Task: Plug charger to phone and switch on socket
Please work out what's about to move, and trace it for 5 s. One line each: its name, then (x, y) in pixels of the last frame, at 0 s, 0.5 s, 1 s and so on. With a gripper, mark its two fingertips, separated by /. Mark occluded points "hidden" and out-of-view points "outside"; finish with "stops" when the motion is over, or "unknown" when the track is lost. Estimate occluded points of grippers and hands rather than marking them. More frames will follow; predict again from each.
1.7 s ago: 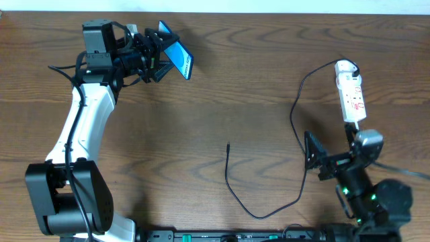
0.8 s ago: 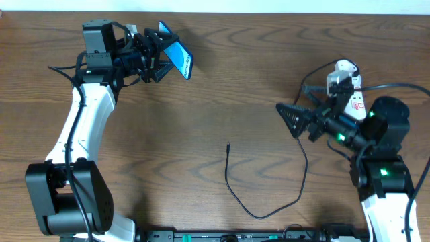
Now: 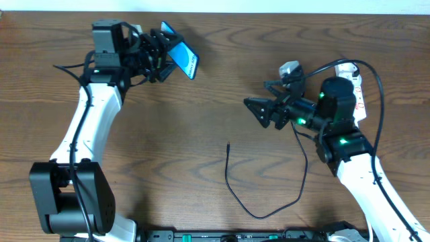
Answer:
blue-screen Galaxy phone: (179, 50) (191, 52) (202, 53) (212, 56) (220, 58) (227, 61) (237, 65) (243, 67) (245, 67) (247, 68) (248, 70)
robot's left gripper: (176, 59)/(182, 38) (190, 59)/(198, 39) (195, 59)/(200, 38) (209, 64)/(217, 43) (213, 66)/(221, 44) (222, 69)/(231, 49) (231, 74)/(241, 53) (238, 77)/(248, 57) (239, 78)/(250, 58) (242, 80)/(254, 60) (242, 80)/(254, 60)
robot's right gripper: (245, 101)/(262, 86) (241, 95)/(262, 82) (236, 90)/(257, 80) (234, 89)/(256, 82) (235, 87)/(256, 82) (232, 89)/(254, 84) (232, 90)/(253, 84) (233, 90)/(252, 84) (236, 88)/(251, 84) stops

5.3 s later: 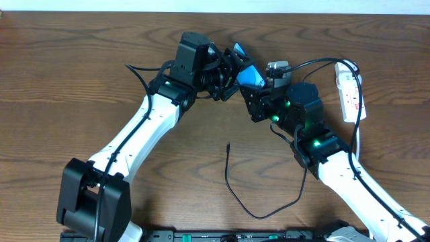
blue-screen Galaxy phone: (249, 70) (249, 71) (249, 72) (250, 71) (254, 69) (259, 67) (260, 69) (261, 70) (252, 63) (245, 61) (238, 60)
robot's left gripper: (242, 80)/(254, 60) (242, 80)/(254, 60) (242, 79)/(253, 60) (241, 82)/(255, 57) (242, 83)/(256, 57) (229, 77)/(241, 50) (209, 69)/(217, 42) (200, 66)/(208, 40) (200, 61)/(209, 37) (198, 60)/(207, 35) (203, 58)/(212, 33)
robot's right gripper: (240, 87)/(248, 85) (243, 86)/(247, 86) (246, 85)/(248, 85) (246, 86)/(246, 86) (255, 82)/(255, 82) (262, 79)/(262, 79) (261, 80)/(261, 80) (260, 79)/(260, 79) (254, 73)/(254, 73) (253, 71)/(253, 71) (240, 71)/(240, 71)

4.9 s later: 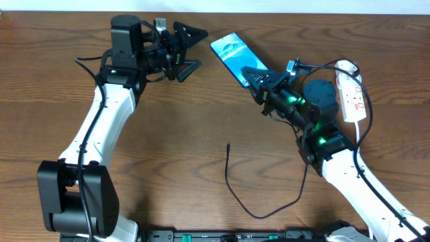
blue-screen Galaxy phone: (239, 60) (234, 60) (237, 57) (233, 58) (232, 58) stops
robot's left gripper: (200, 59)/(208, 33) (214, 57)/(224, 33) (221, 49)/(230, 24) (224, 50)/(232, 24) (227, 49)/(233, 28) (228, 46)/(232, 31) (228, 44)/(232, 33) (229, 42)/(231, 35) stops
robot's right gripper: (242, 70)/(242, 70) (237, 70)/(237, 70) (239, 66)/(239, 66) (234, 67)/(234, 67) (234, 68)/(234, 68) (234, 68)/(234, 68) (233, 67)/(233, 67) (233, 68)/(233, 68) (233, 68)/(233, 68) (234, 64)/(232, 71) (237, 52)/(229, 81)

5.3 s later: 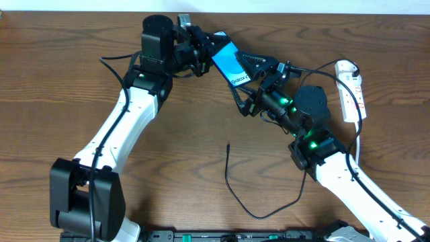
blue-screen Galaxy phone: (229, 59) (209, 53) (184, 54) (164, 63) (154, 66) stops
robot's left gripper: (227, 39)/(227, 38) (205, 32)/(205, 30) (181, 35)/(181, 34) (161, 43)/(161, 42) (155, 44)/(155, 43) stops
robot's right gripper: (237, 52)/(229, 82) (236, 53)/(230, 82) (235, 57)/(233, 84) (238, 56)/(241, 78) (240, 58)/(254, 79) (238, 91)/(265, 101) (235, 93)/(262, 100) (224, 121)/(251, 129) (219, 137)/(251, 141) (221, 144)/(250, 149) (214, 149)/(244, 153)

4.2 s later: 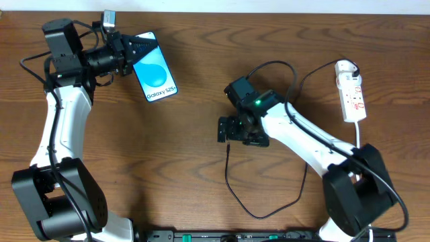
robot's right gripper: (219, 142)/(249, 146) (219, 145)/(249, 150) (214, 148)/(244, 152) (216, 150)/(243, 154) (216, 154)/(241, 158) (217, 155)/(240, 158) (221, 159)/(243, 162) (221, 159)/(241, 161) (220, 158)/(240, 161) (222, 157)/(236, 158) (225, 157)/(232, 158)

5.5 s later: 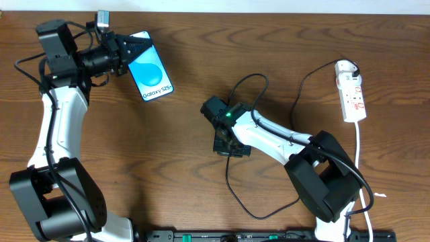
blue-screen Galaxy phone: (148, 66) (148, 66) (148, 66) (148, 66) (148, 66) (148, 66) (148, 66) (144, 65) (141, 61) (141, 57) (148, 56)
black charger cable: (300, 146) (300, 146) (300, 147) (300, 147) (300, 147) (300, 146) (299, 145) (296, 145) (290, 143) (284, 141) (279, 139)
robot's left gripper: (150, 43)/(150, 43) (150, 43)/(150, 43) (150, 43)/(150, 43) (150, 43)/(150, 43) (150, 43)/(150, 43) (150, 43)/(150, 43) (150, 43)/(150, 42) (144, 42)/(144, 42) (141, 38)/(141, 37) (141, 34)/(142, 33) (146, 30)/(146, 30)
robot's right gripper: (226, 157)/(231, 158) (225, 158)/(231, 159) (227, 159)/(229, 160) (228, 160)/(228, 160) (228, 160)/(228, 160) (226, 156)/(226, 156) (223, 148)/(223, 148) (204, 142)/(204, 142) (189, 138)/(189, 138) (183, 133)/(183, 133) (180, 126)/(180, 126)

